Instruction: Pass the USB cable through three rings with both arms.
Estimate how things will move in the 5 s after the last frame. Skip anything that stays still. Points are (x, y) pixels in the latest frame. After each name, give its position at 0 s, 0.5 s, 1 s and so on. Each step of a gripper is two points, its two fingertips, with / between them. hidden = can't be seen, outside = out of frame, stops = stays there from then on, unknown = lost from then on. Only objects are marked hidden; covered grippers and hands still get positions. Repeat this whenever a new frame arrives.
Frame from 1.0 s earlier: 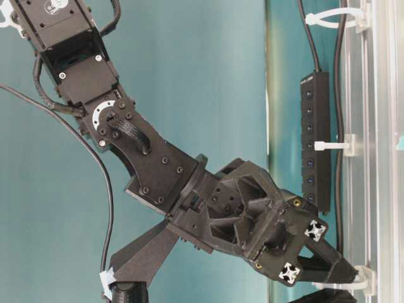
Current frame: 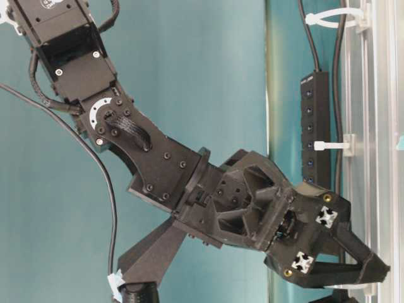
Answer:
left gripper: (388, 273)/(344, 254) (354, 261)/(316, 241) (329, 225)/(299, 212) (293, 202)/(271, 195) (257, 173)/(238, 171) (232, 134)/(212, 136) (233, 128)/(212, 132) stops

